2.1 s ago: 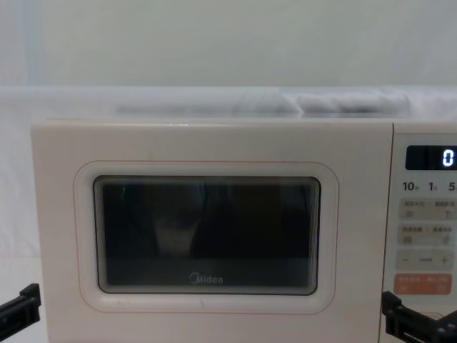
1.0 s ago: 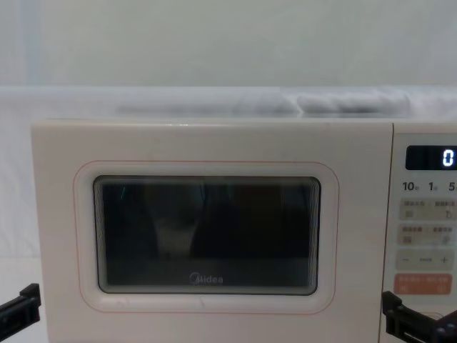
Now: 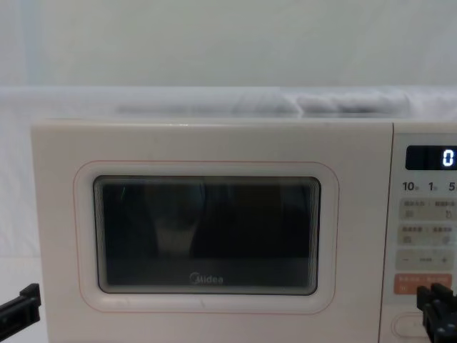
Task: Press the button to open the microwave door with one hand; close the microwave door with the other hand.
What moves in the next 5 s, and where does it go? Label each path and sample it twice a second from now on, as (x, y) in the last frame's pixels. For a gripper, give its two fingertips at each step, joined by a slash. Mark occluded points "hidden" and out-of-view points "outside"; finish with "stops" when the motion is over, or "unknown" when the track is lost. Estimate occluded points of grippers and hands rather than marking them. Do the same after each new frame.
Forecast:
microwave door: (212, 233) (212, 233) (212, 233) (212, 233) (212, 233) (212, 233) (212, 233) (196, 233) (128, 237) (59, 240) (33, 242)
right gripper: (422, 294)/(436, 291) (429, 297)/(438, 296) (440, 316)/(448, 315) (426, 314)/(433, 313) (421, 319)/(428, 318) (417, 324)/(424, 323) (415, 325)/(422, 324) (409, 322)/(417, 321) (408, 321)/(415, 321) (406, 321)/(413, 320) (411, 324)/(418, 324)

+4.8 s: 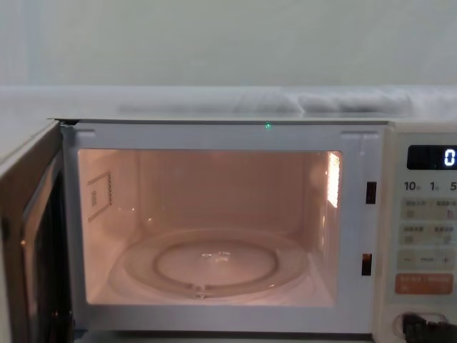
right gripper: (406, 322)/(413, 322) (418, 327)/(425, 327) (438, 314)/(447, 314) outside outside outside (444, 261)/(456, 257) (428, 264)/(456, 262) stops

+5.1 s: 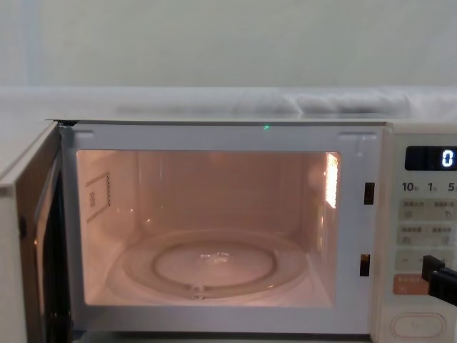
microwave door: (34, 242) (34, 242) (34, 242) (39, 242) (74, 243) (153, 241) (200, 237) (219, 234) stops
left gripper: outside outside outside outside (25, 192)/(17, 187) (91, 185)/(83, 181) (148, 177)/(141, 174) (195, 168)/(188, 165) (216, 154)/(209, 151) (232, 149)/(224, 146) (239, 156)/(232, 153)

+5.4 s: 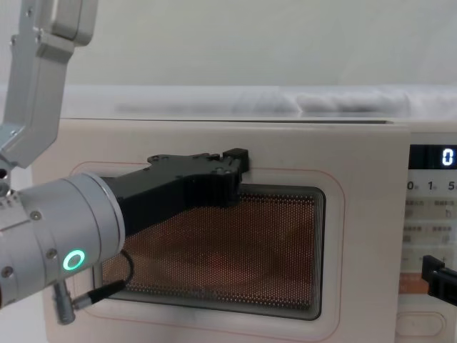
left gripper: (246, 161)/(239, 159) (230, 144)/(222, 142) (252, 149)/(244, 147) (260, 151)/(252, 149) (264, 148)/(257, 146) (275, 147)/(268, 145) (280, 172)/(272, 169) (237, 203)/(227, 199) (170, 205)/(152, 200) (100, 204)/(67, 197) (51, 232)/(19, 224)

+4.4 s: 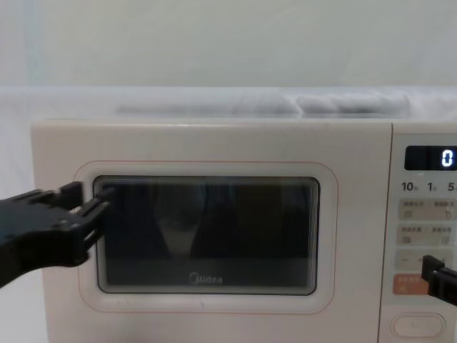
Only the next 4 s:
left gripper: (109, 198)/(76, 191) (61, 226)/(29, 218) (25, 254)/(0, 246) (20, 286)/(0, 279) (27, 308)/(0, 302) stops
right gripper: (426, 264)/(456, 263) (426, 264)/(456, 263) (426, 264)/(456, 263) (426, 264)/(456, 263) (426, 264)/(456, 263) (426, 264)/(456, 263) (427, 272)/(456, 271) (428, 285)/(456, 284) (428, 287)/(456, 286)

